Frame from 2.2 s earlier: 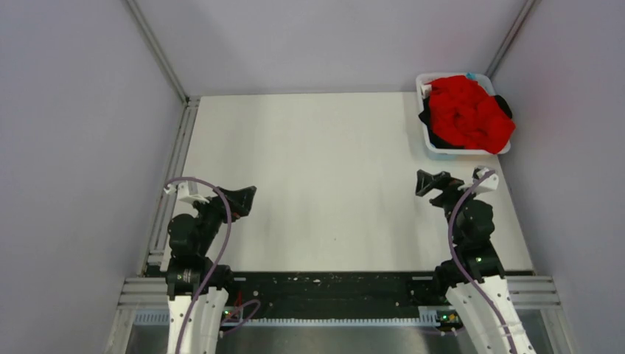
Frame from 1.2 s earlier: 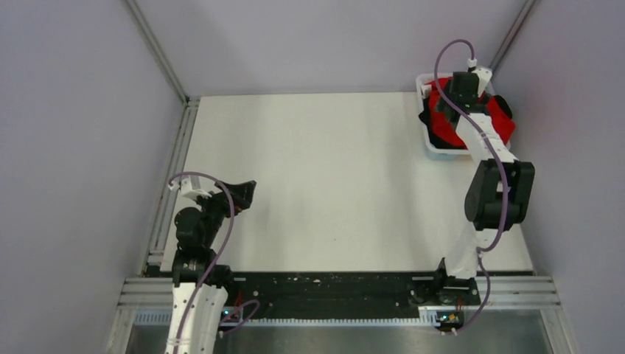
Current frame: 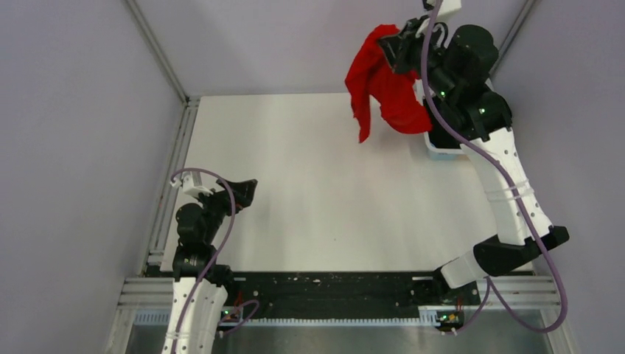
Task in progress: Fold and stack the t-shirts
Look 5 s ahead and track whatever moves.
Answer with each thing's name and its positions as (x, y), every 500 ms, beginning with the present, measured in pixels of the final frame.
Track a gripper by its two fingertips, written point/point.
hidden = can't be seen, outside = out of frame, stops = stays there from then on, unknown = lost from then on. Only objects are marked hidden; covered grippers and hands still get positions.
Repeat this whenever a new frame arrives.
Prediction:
red t-shirt: (388, 84) (321, 144) (338, 180) (338, 180) (344, 179) (342, 180) (339, 181) (340, 181) (344, 174) (345, 152) (332, 126)
robot's left gripper: (237, 187)/(254, 179) (236, 193)/(253, 182) (247, 201)/(264, 186) (262, 225)/(284, 214) (291, 207)/(291, 207) (277, 195)/(277, 195) (262, 195)/(262, 195) (262, 198)/(262, 198) (262, 188)/(262, 188) (246, 120)/(246, 120) (239, 75)/(239, 75)
robot's right gripper: (379, 38)/(380, 38) (335, 96)/(335, 96) (389, 154)/(393, 154) (404, 156)/(434, 164) (402, 179)/(430, 187) (396, 183)/(422, 190) (396, 175)/(414, 183) (393, 187)/(404, 192) (399, 172)/(399, 172) (435, 100)/(435, 100) (421, 73)/(421, 73)

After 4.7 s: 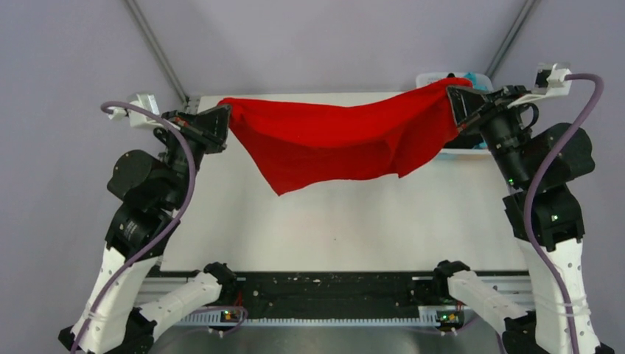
red t-shirt: (343, 137) (321, 116) (330, 118) (342, 161) (342, 159) (343, 159) (343, 159) (343, 160) (340, 167) stops
robot's left gripper: (231, 103)/(231, 103) (240, 56)/(240, 56) (236, 135)/(236, 135) (250, 156)/(250, 156) (256, 170)/(256, 170) (258, 177)/(258, 177) (258, 179)/(258, 179) (258, 188)/(258, 188) (248, 231)/(271, 219) (248, 224)/(265, 215) (259, 210)/(260, 210)
robot's right gripper: (448, 84)/(448, 84) (404, 65)/(404, 65) (406, 144)/(406, 144) (381, 141)/(382, 141) (383, 159)/(410, 161) (378, 206)/(400, 208) (383, 204)/(391, 205) (399, 202)/(399, 202) (407, 217)/(407, 217) stops

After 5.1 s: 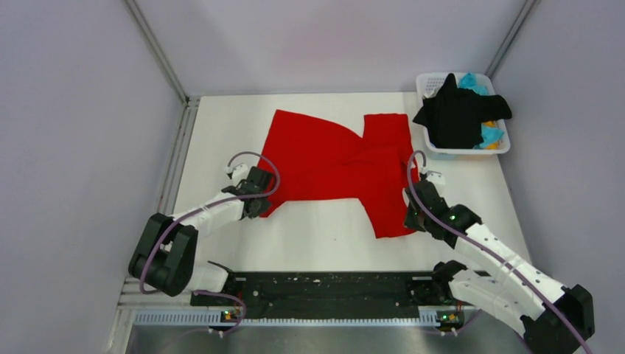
red t-shirt: (340, 167) (340, 166) (344, 157) (348, 153) (345, 155) (343, 177) (323, 202) stops
robot's left gripper: (261, 209)/(261, 209) (267, 198)/(267, 198) (251, 159)/(251, 159) (197, 107)/(197, 107) (133, 94)/(133, 94) (191, 75)/(191, 75) (236, 132)/(244, 126) (237, 134)/(257, 118) (293, 179)/(315, 170) (290, 186)/(310, 177) (290, 186)/(310, 177)
robot's right gripper: (408, 219)/(408, 219) (409, 205)/(409, 205) (429, 147)/(429, 147) (478, 70)/(478, 70) (567, 22)/(567, 22) (468, 8)/(468, 8) (386, 110)/(387, 110) (358, 111)/(379, 117) (341, 131)/(361, 136) (341, 119)/(361, 125) (337, 105)/(357, 108)

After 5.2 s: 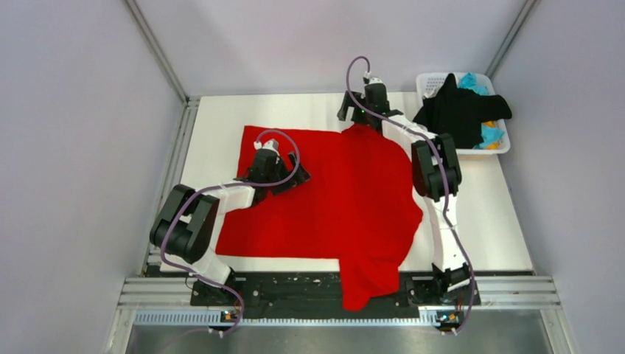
red t-shirt: (323, 201) (323, 201) (324, 201) (325, 199) (326, 199) (325, 193) (327, 184) (330, 179) stops
robot's left gripper: (290, 186)/(310, 177) (290, 186)/(310, 177) (289, 186)/(309, 177) (286, 191)/(307, 182) (263, 193)/(286, 182) (259, 185)/(280, 172) (262, 167)/(282, 152) (246, 192)/(267, 175) (226, 238)/(241, 215) (230, 220)/(234, 214) (236, 217)/(236, 217)
robot's right gripper: (338, 116)/(359, 119) (333, 134)/(355, 137) (336, 107)/(357, 110) (340, 112)/(362, 109) (365, 162)/(390, 163) (371, 161)/(395, 165) (371, 128)/(393, 135) (382, 141)/(407, 145) (388, 172)/(413, 176) (388, 173)/(412, 178) (372, 188)/(397, 189)

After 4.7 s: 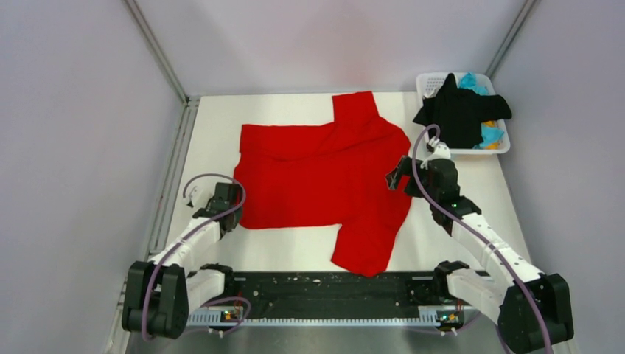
red t-shirt: (330, 179) (330, 179) (330, 179) (330, 179) (332, 181) (333, 186) (332, 184) (330, 178) (330, 170) stops
robot's left gripper: (234, 216)/(234, 216) (240, 215)/(240, 215) (240, 218)/(240, 218) (240, 220)/(240, 220) (240, 229)/(240, 229) (242, 236)/(242, 236) (246, 231)/(246, 231) (242, 209)/(242, 209) (237, 195)/(237, 195) (233, 192)/(233, 192) (233, 190)/(234, 187)
robot's right gripper: (388, 176)/(411, 181) (351, 217)/(375, 211) (353, 270)/(366, 260) (368, 265)/(369, 264) (375, 270)/(375, 270) (377, 282)/(377, 282) (369, 248)/(369, 248) (379, 198)/(379, 198) (385, 178)/(385, 178) (384, 164)/(384, 164) (374, 152)/(374, 152)

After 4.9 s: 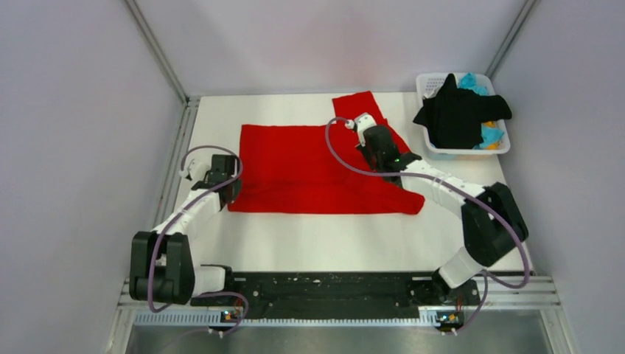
red t-shirt: (329, 165) (329, 165) (329, 165) (329, 165) (328, 165) (328, 169) (332, 183) (333, 196) (334, 202) stops
robot's left gripper: (233, 188)/(233, 188) (225, 189)/(239, 167) (256, 194)/(273, 175) (255, 194)/(272, 175) (253, 193)/(270, 175) (253, 193)/(270, 175) (255, 208)/(271, 189) (259, 232)/(275, 213) (256, 241)/(273, 221) (240, 202)/(259, 181) (223, 159)/(241, 142)
robot's right gripper: (375, 154)/(375, 154) (369, 136)/(393, 126) (343, 174)/(367, 168) (350, 173)/(374, 169) (371, 134)/(396, 133) (348, 179)/(371, 177) (357, 202)/(379, 204) (371, 227)/(394, 231) (376, 221)/(399, 225) (375, 188)/(399, 190) (370, 186)/(394, 184)

